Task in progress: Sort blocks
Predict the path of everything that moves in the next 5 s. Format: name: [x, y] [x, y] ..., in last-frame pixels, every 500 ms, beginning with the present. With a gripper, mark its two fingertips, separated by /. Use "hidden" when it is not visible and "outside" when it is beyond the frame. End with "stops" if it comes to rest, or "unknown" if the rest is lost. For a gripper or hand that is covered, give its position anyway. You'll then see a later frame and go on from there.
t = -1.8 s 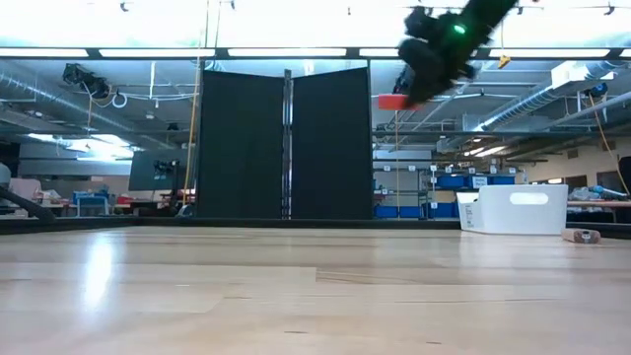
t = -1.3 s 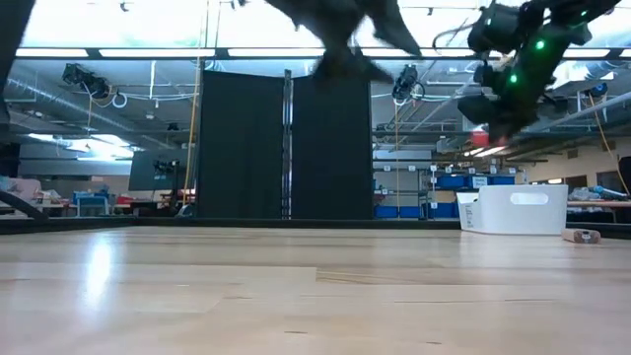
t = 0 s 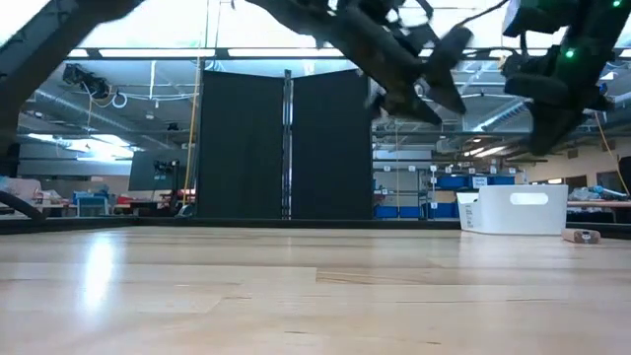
tan wooden block: [581, 236] [581, 236] [553, 236] [507, 236] [482, 236] [472, 236] [461, 236] [452, 236] [436, 236] [399, 236] [359, 180]
robot's left gripper: [444, 126]/[468, 115] [342, 72]/[357, 58] [314, 54]/[325, 35] [315, 50]/[326, 30] [308, 77]/[320, 60] [374, 158]/[398, 148] [413, 195]/[460, 182] [425, 237]/[482, 228] [411, 256]/[453, 261] [409, 262]/[423, 265] [382, 189]/[392, 191]
robot's right gripper: [533, 154]/[538, 154] [588, 191]/[589, 191] [603, 216]/[603, 216] [584, 245]/[584, 245] [449, 174]/[449, 174] [419, 68]/[419, 68] [422, 33]/[422, 33] [421, 32]/[421, 32] [418, 16]/[418, 17] [417, 16]/[418, 16] [416, 5]/[416, 6]

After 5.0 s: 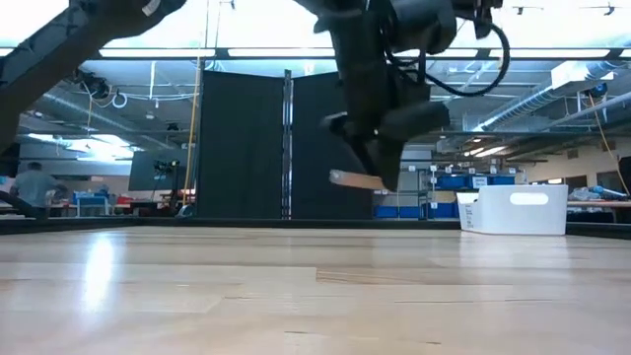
tan wooden block: [359, 180] [283, 92] hidden hidden hidden hidden hidden hidden hidden hidden hidden
robot's left gripper: [382, 189]/[392, 191] [341, 116]/[349, 118] [155, 16]/outside outside [148, 8]/outside [289, 50]/[289, 49] [201, 88]/[201, 88] [184, 116]/[184, 116] [168, 106]/[168, 106] [163, 93]/[161, 92] [164, 88]/[162, 86]
robot's right gripper: [416, 5]/[416, 6] outside outside outside outside [460, 36]/[459, 36] [495, 73]/[495, 73] [512, 85]/[512, 85] [512, 85]/[511, 86] [508, 89]/[506, 91] [508, 88]/[505, 90]

